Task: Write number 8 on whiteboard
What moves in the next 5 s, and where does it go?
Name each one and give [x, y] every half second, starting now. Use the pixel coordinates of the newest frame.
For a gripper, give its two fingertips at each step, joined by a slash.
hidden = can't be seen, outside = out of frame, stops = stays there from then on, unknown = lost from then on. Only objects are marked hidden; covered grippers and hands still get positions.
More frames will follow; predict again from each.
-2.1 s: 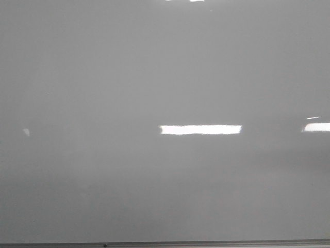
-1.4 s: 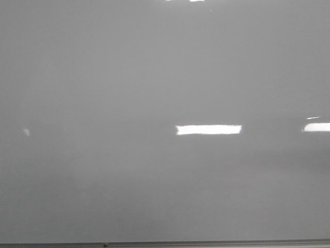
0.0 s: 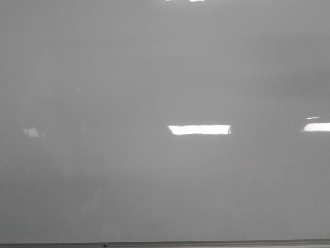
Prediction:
whiteboard marker with taped red piece: hidden hidden hidden hidden hidden hidden hidden hidden [60, 43] [156, 76] [169, 80]
robot's left gripper: outside outside outside outside outside outside outside outside [43, 66]/[45, 69] [127, 97]/[127, 102] [134, 100]/[133, 106]
robot's right gripper: outside outside outside outside outside outside outside outside outside [309, 42]/[307, 34] [201, 87]/[209, 71]

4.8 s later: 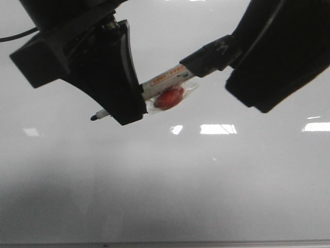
whiteboard marker with taped red piece: [169, 80] [169, 81] [170, 80] [199, 55] [290, 15] [323, 38] [297, 11] [266, 9] [243, 29] [253, 57] [229, 48]
robot's left gripper: [133, 100]/[133, 106] [134, 99]/[132, 106] [134, 99]/[132, 106] [125, 69]/[123, 88] [30, 20]/[40, 31] [29, 20]/[41, 30] [29, 20]/[41, 30] [30, 18]/[42, 28] [33, 14]/[45, 24] stops
robot's right gripper: [235, 80]/[234, 61] [182, 75]/[190, 66] [189, 76]/[192, 70] [201, 64]/[203, 59] outside outside outside outside [239, 19]/[251, 19] [269, 80]/[281, 78] [245, 44]/[257, 43]

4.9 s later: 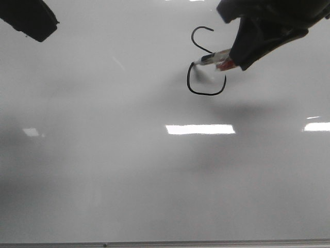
whiteboard marker with taped red piece: [226, 56] [241, 14] [230, 24] [218, 34] [206, 44] [143, 43] [99, 41] hidden hidden hidden hidden
robot's left gripper: [34, 13]/[47, 22] [34, 13]/[47, 22] [103, 6]/[106, 20] [170, 50]/[171, 68] [174, 59]/[175, 69] [160, 68]/[159, 74] [31, 42]/[37, 45] outside outside outside outside
robot's right gripper: [237, 55]/[248, 54] [250, 7]/[262, 6] [276, 35]/[278, 27] [254, 40]/[251, 32] [247, 35]/[245, 26] [268, 50]/[258, 29] outside outside outside outside outside

